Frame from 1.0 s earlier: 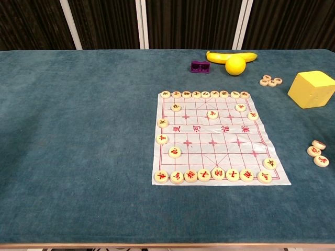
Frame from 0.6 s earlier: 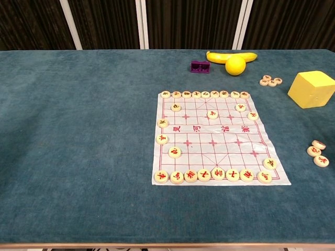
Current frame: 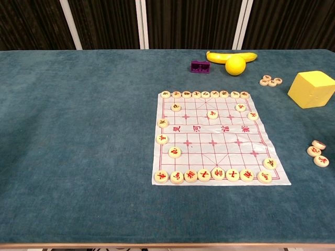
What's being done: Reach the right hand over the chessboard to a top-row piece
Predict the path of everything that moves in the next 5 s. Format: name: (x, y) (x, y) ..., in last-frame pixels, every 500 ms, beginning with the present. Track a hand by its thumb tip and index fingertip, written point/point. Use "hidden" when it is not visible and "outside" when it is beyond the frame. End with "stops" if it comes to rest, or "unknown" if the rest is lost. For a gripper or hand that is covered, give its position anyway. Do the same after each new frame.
right robot hand: outside outside outside outside (253, 110)/(241, 89) (228, 116)/(220, 99) (219, 118)/(214, 104) (216, 120)/(212, 108) (213, 121)/(211, 110) (212, 120)/(211, 110) (211, 113)/(210, 103)

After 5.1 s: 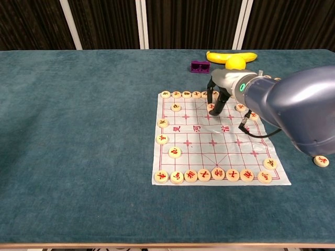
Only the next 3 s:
right robot hand: (211, 112)/(210, 102) (214, 108)/(213, 99) (212, 111)/(211, 101) (210, 112)/(209, 103) (209, 112)/(206, 100) (213, 104)/(207, 88) (264, 69)/(249, 29)

